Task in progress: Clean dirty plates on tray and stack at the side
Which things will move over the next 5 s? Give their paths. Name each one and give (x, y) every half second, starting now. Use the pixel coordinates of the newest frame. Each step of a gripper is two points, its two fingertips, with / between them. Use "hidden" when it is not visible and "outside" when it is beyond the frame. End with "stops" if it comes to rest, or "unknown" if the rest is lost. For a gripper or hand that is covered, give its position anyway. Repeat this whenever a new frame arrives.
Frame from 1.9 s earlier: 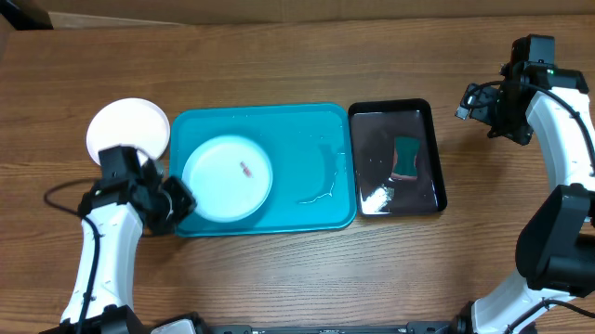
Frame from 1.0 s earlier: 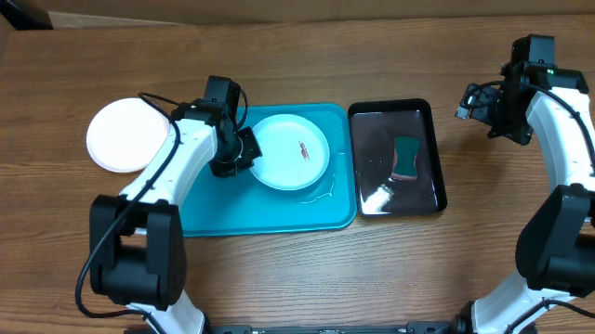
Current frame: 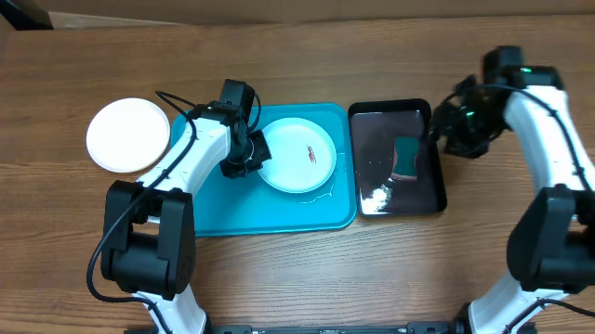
green and pink sponge: (405, 158) (405, 158) (404, 158) (403, 157) (402, 151) (399, 150) (387, 144) (392, 148) hidden hidden hidden
robot's right gripper: (423, 146)/(446, 154) (399, 164)/(427, 163) (399, 164)/(416, 163) (404, 165)/(405, 165) (404, 156)/(404, 156) (406, 159)/(406, 159) (391, 147)/(392, 147) (399, 150)/(399, 150) (391, 146)/(392, 146) (316, 131)/(317, 131) (320, 146)/(320, 146)

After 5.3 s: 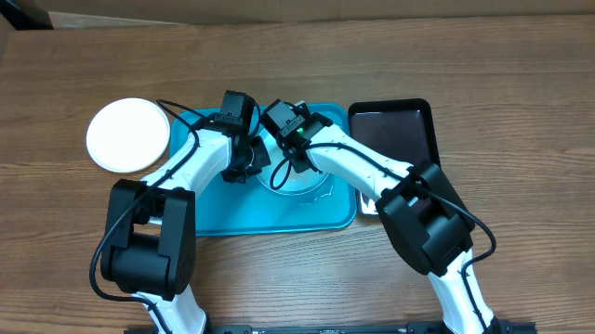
light blue plate: (293, 157) (293, 158) (293, 158) (293, 158) (293, 158) (293, 158) (293, 158) (288, 153) (295, 121) (340, 111) (366, 109)
green and pink sponge: hidden (305, 161) (299, 160) (332, 157) (364, 154) (397, 151) (397, 150) (397, 150) (397, 150) (397, 150) hidden
robot's left gripper: (254, 169)/(254, 169) (254, 170)/(254, 170) (253, 171)/(253, 171) (253, 171)/(253, 171) (248, 173)/(258, 169) (248, 173)/(258, 169) (248, 172)/(257, 169) (250, 166)/(250, 166) (251, 122)/(252, 122) (295, 112)/(295, 112) (345, 113)/(345, 113)
robot's right gripper: (322, 151)/(323, 151) (318, 155)/(318, 155) (295, 163)/(296, 163) (292, 166)/(292, 166) (375, 138)/(375, 138) (388, 157)/(411, 154) (411, 128)/(452, 132) (438, 128)/(482, 138) (452, 123)/(495, 136) (496, 126)/(537, 147) (495, 126)/(537, 147)

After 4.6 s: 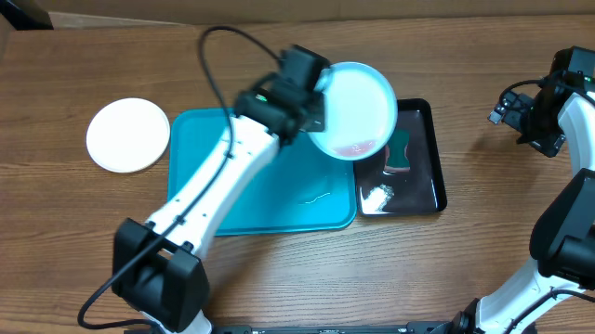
light blue plate: (351, 110) (370, 109) (390, 108) (399, 111) (408, 118) (411, 118) (385, 114) (220, 77) (117, 107) (120, 126) (127, 133)
robot's left gripper: (310, 112)/(310, 112) (353, 109)/(354, 109) (381, 102)/(382, 102) (381, 99)/(381, 99) (387, 106)/(387, 106) (387, 107)/(387, 107) (342, 115)/(342, 115) (173, 99)/(173, 99) (77, 139)/(77, 139) (86, 152)/(86, 151) (98, 141)/(127, 111)

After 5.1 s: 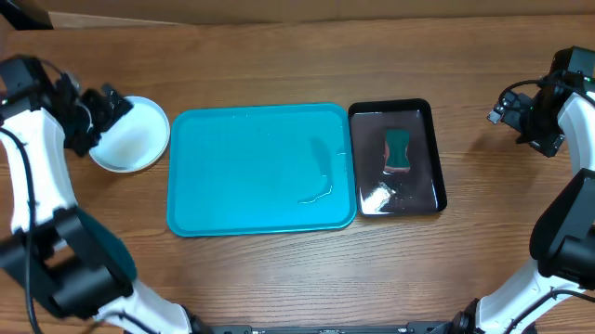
robot's left gripper: (101, 126)/(134, 97) (117, 98)/(160, 75) stops
robot's right gripper: (495, 126)/(536, 147) (495, 126)/(536, 147) (492, 123)/(534, 144) (455, 78)/(515, 84) (533, 146)/outside (464, 184)/(525, 169) (440, 184)/(491, 177) (430, 191)/(479, 182) (416, 201)/(466, 183) (439, 190)/(490, 188) (441, 189)/(491, 188)

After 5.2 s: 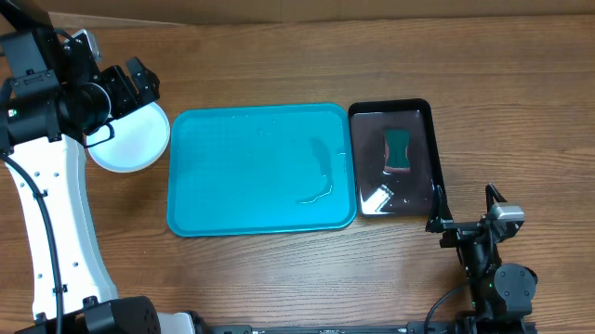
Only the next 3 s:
robot's left gripper: (117, 101)/(160, 77) (134, 94)/(192, 83) (145, 201)/(205, 200) (139, 181)/(204, 192) (155, 186)/(206, 187) (153, 201)/(200, 193) (153, 201)/(200, 193)

